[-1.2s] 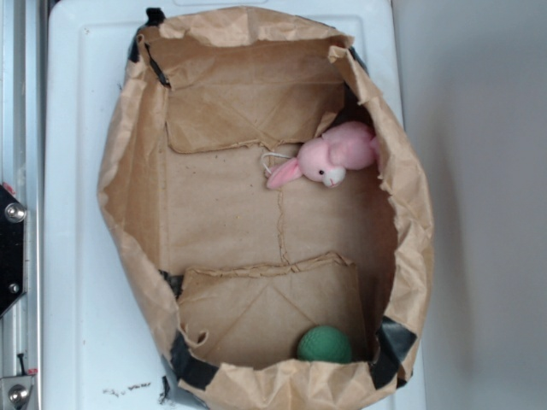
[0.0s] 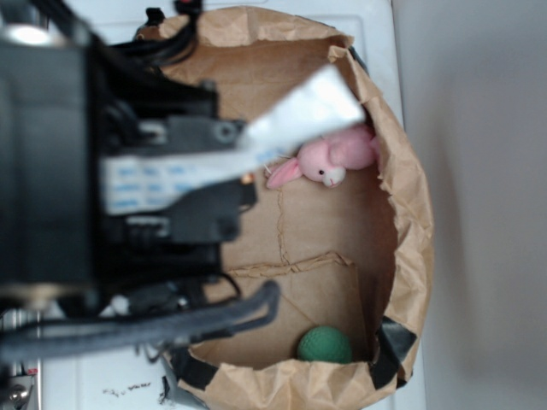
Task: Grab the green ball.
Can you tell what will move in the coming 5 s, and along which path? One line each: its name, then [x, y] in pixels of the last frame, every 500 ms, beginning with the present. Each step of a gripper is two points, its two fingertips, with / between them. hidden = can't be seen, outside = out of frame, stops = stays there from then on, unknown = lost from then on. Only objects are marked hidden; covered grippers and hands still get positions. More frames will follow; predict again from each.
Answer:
robot's right gripper: [173, 131]/[189, 252] [281, 143]/[239, 241] [295, 160]/[232, 241] [314, 162]/[243, 224] [352, 161]/[278, 206] [342, 253]/[264, 282] [348, 293]/[267, 317] [376, 310]/[298, 333] [364, 335]/[288, 363] [357, 336]/[282, 366] [363, 333]/[288, 362]

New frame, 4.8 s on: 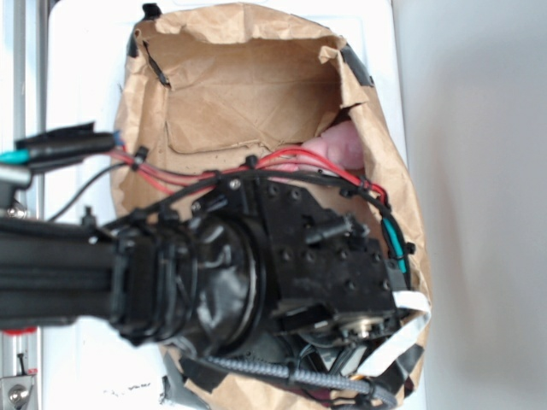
robot's right gripper: [358, 336]/[283, 365] [374, 330]/[300, 359] [369, 351]/[296, 378] [368, 364]/[295, 394] [365, 372]/[300, 399] [360, 366]/[311, 387] [354, 298]/[314, 328] [322, 220]/[304, 271] [304, 198]/[304, 257] [310, 201]/[309, 266] [303, 189]/[301, 260]

